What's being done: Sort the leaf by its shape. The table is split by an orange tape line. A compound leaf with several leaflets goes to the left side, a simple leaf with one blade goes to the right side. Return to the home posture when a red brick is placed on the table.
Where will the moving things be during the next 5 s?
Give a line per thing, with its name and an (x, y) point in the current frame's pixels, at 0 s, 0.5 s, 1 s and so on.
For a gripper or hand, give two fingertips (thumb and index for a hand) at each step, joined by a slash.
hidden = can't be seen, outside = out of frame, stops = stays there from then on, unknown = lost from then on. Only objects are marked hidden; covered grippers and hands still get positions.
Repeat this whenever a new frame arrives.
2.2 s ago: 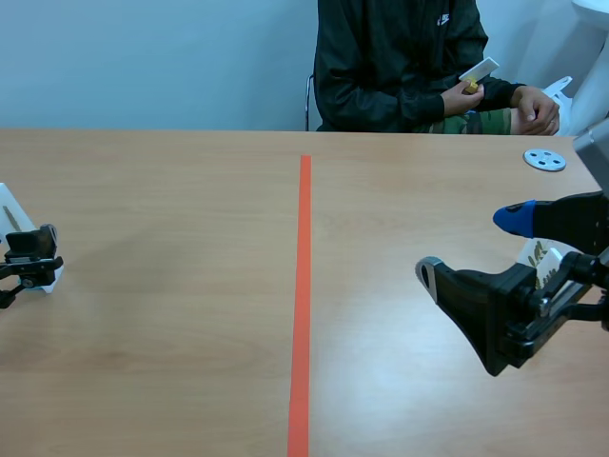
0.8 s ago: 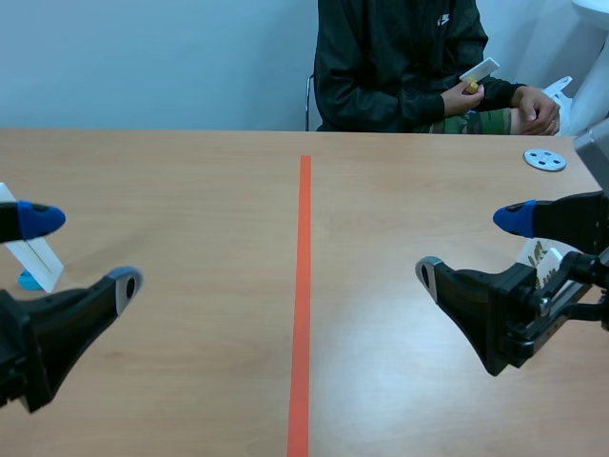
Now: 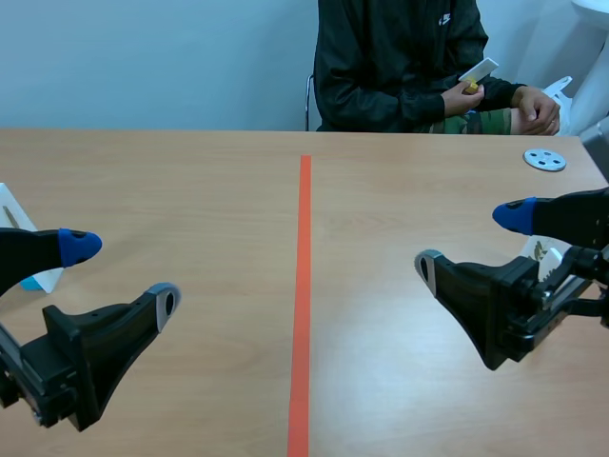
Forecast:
small white card with round leaf: (478, 72) (477, 70) (453, 45) (362, 156) (289, 282) (299, 324) stops
hand on the left: (469, 82)/(481, 86) (468, 80)/(481, 83) (439, 59)/(456, 62) (361, 149)/(353, 160) (309, 260)/(272, 274) (347, 280)/(302, 300) (434, 135)/(432, 152) (469, 78)/(485, 93) (469, 78)/(485, 94) (469, 70)/(484, 93) (455, 25)/(465, 48)
hand on the right: (530, 119)/(524, 131) (533, 119)/(525, 131) (533, 118)/(525, 131) (531, 119)/(527, 132) (535, 124)/(538, 133) (528, 121)/(530, 129) (489, 87)/(471, 104) (473, 75)/(448, 94) (475, 72)/(449, 95) (479, 68)/(450, 89) (483, 70)/(457, 87)
robot's left gripper: (101, 249)/(170, 286) (99, 241)/(169, 278) (99, 241)/(169, 278) (99, 241)/(169, 278) (99, 241)/(169, 278) (100, 243)/(170, 280) (102, 245)/(171, 284) (103, 255)/(172, 303) (152, 286)/(213, 341) (200, 299)/(253, 353) (243, 298)/(294, 350)

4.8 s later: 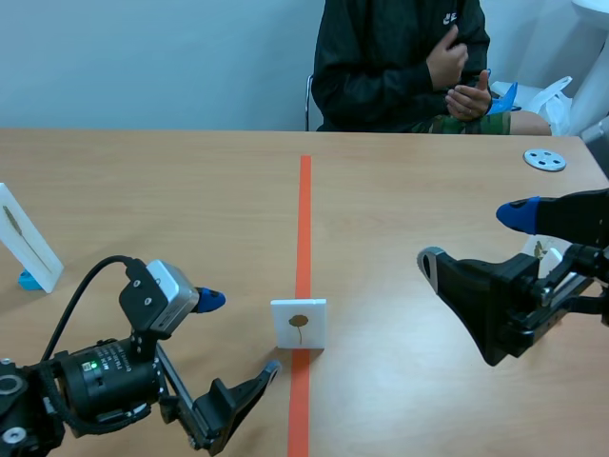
small white card with round leaf: (299, 324) (299, 324) (299, 324) (299, 324) (299, 324) (301, 326) (252, 289) (165, 238) (70, 250) (38, 284) (23, 291)
red and green brick flower: hidden hidden hidden hidden hidden hidden hidden (470, 73) (454, 86) stops
hand on the left: (455, 26)/(465, 48) (455, 25)/(464, 49) (463, 43)/(466, 65) (477, 73)/(474, 90) (483, 75)/(480, 92) (483, 77)/(480, 93) (482, 77)/(483, 94) (478, 78)/(486, 94) (466, 86)/(484, 95) stops
hand on the right: (484, 70)/(456, 87) (480, 70)/(460, 88) (522, 46)/(517, 64) (551, 35)/(561, 46) (495, 74)/(505, 75) outside outside (467, 67)/(476, 81) (452, 77)/(456, 93) stops
robot's left gripper: (225, 305)/(275, 360) (266, 290)/(316, 345) (271, 290)/(320, 342) (290, 296)/(320, 326) (300, 306)/(309, 315) (305, 320)/(305, 321) (294, 274)/(295, 274) (163, 239)/(163, 240) (74, 249)/(74, 249) (40, 276)/(40, 276) (25, 287)/(26, 287)

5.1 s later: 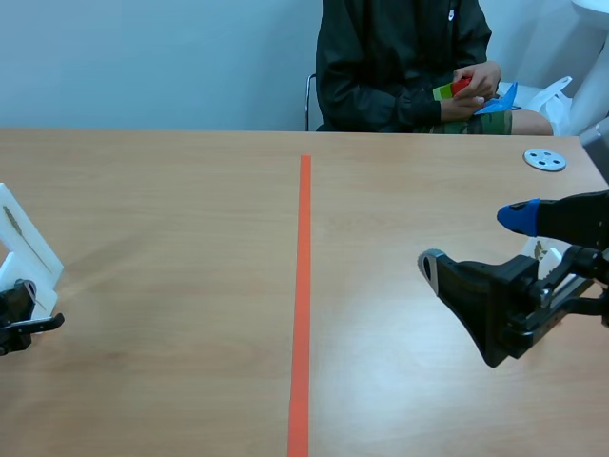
red and green brick flower: (456, 89) (456, 89) (456, 89) (456, 89) (474, 82) (497, 78) (489, 89) (480, 94) (373, 189) (297, 269) (303, 289)
hand on the left: (466, 89)/(484, 99) (466, 89)/(484, 99) (466, 89)/(484, 99) (466, 89)/(484, 99) (472, 86)/(486, 95) (479, 84)/(487, 92) (474, 92)/(481, 98) (467, 97)/(473, 103) (389, 193)/(361, 208) (335, 272)/(279, 293) (341, 293)/(280, 312)
hand on the right: (454, 80)/(456, 97) (454, 80)/(456, 97) (454, 80)/(456, 97) (454, 80)/(456, 97) (471, 74)/(479, 89) (494, 69)/(510, 82) (484, 77)/(499, 92) (480, 71)/(493, 101) (486, 90)/(499, 114) (491, 108)/(502, 123) (493, 109)/(500, 125)
robot's left gripper: (25, 289)/(25, 289) (18, 290)/(23, 289) outside/(42, 291) outside/(62, 241) (63, 212)/(141, 241) (143, 232)/(211, 281) (157, 235)/(226, 284) (156, 229)/(225, 277) (153, 220)/(224, 272) (153, 210)/(224, 261) (152, 209)/(224, 260)

